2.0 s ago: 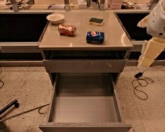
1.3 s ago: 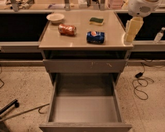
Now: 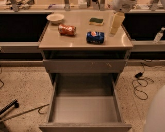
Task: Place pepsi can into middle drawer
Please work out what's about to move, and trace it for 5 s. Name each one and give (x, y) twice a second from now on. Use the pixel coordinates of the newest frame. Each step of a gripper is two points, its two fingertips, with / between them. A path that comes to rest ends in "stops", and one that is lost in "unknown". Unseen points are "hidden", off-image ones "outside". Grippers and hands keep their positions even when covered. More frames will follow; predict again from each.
robot gripper: (111, 36)/(107, 6) (102, 36)/(100, 6) (97, 37)/(98, 10) (95, 39)/(99, 15) (94, 41)/(98, 19) (93, 43)/(98, 23) (93, 44)/(98, 25) (94, 44)/(98, 26) (93, 45)/(98, 27) (92, 46)/(97, 29) (92, 44)/(95, 32)

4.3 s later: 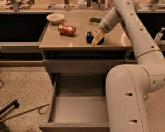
blue pepsi can: (95, 37) (95, 37) (95, 37) (95, 38) (96, 46) (97, 52) (98, 53) (99, 63) (96, 71) (94, 80) (91, 89)
robot gripper: (93, 46)/(97, 28) (92, 44)/(96, 31) (92, 43)/(94, 33) (92, 44)/(95, 34) (93, 52)/(95, 41) (93, 59)/(95, 47) (95, 60)/(96, 48) (95, 69)/(96, 57) (93, 77)/(94, 66) (90, 85)/(92, 75) (88, 94)/(90, 84)

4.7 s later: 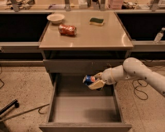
blue pepsi can: (93, 83) (91, 92) (89, 95) (89, 95) (88, 96) (89, 99) (89, 101) (90, 102) stops
robot gripper: (89, 88)/(91, 78) (88, 96)/(89, 87) (86, 99)/(88, 90) (85, 99)/(88, 91) (85, 100)/(88, 92) (86, 102)/(89, 94) (87, 104)/(89, 97) stops

